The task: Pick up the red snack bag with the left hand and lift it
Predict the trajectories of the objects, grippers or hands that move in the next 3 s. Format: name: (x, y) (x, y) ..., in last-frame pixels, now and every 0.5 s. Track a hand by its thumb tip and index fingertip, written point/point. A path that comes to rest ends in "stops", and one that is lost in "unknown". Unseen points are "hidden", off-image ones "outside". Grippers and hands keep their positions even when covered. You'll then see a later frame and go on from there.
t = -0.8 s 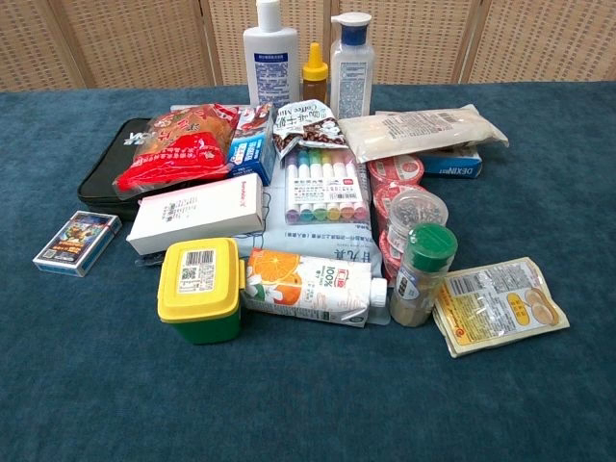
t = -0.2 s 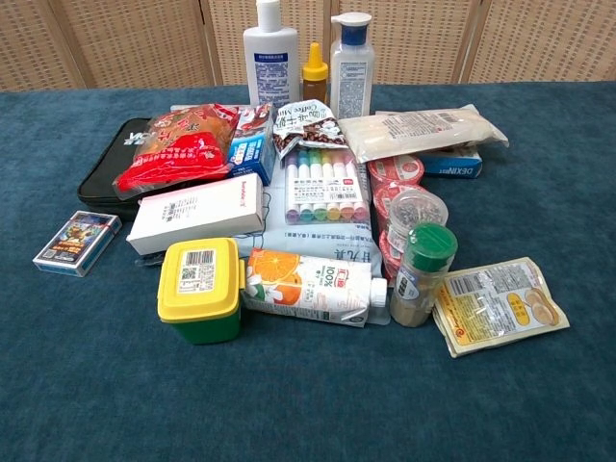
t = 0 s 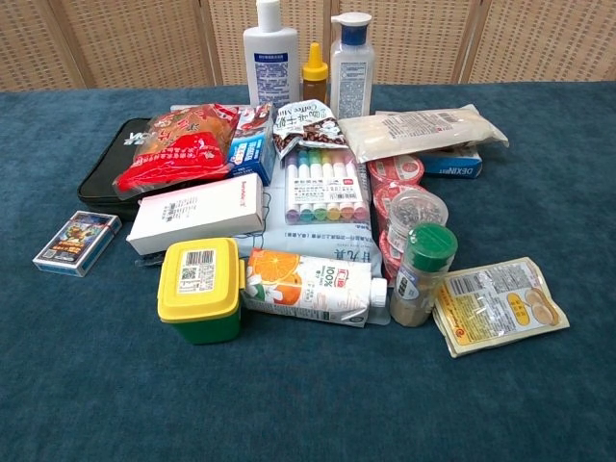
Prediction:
red snack bag: (180, 149) (180, 149) (182, 148) (185, 147) (171, 145) (124, 69) hidden
five-fingered robot hand: outside outside (127, 167)/(167, 88) (173, 170)/(203, 113) (167, 158)/(180, 122) (121, 65)/(129, 46) outside

